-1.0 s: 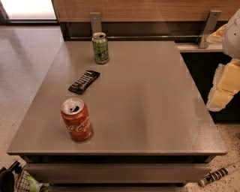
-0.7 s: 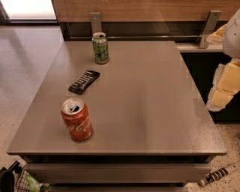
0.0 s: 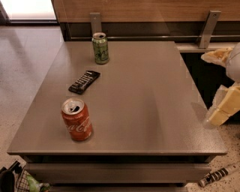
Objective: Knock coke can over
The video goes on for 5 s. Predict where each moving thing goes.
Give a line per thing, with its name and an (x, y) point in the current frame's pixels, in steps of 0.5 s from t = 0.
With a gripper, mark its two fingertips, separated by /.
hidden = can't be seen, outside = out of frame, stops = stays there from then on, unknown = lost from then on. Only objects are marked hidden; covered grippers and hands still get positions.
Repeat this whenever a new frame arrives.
robot gripper: (202, 57)/(207, 126) (172, 72)/(175, 137) (143, 74)/(143, 136) (134, 70)/(129, 132) (127, 72)/(118, 134) (113, 77)/(103, 140) (103, 80)/(91, 144) (92, 86)/(82, 145) (81, 98)/(73, 135) (78, 102)/(72, 128) (77, 102)/(71, 128)

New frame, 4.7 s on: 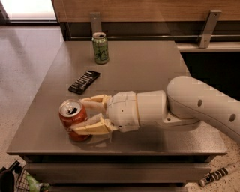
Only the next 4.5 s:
red Coca-Cola can: (75, 121) (74, 120) (78, 115) (84, 109) (90, 103) (96, 109) (93, 117) (89, 122) stops
robot gripper: (78, 102)/(72, 128) (77, 102)/(71, 128) (79, 98)/(74, 124) (82, 94)/(79, 118) (86, 89)/(83, 112) (93, 96)/(91, 119) (91, 106)/(88, 129) (87, 112)/(84, 135) stops

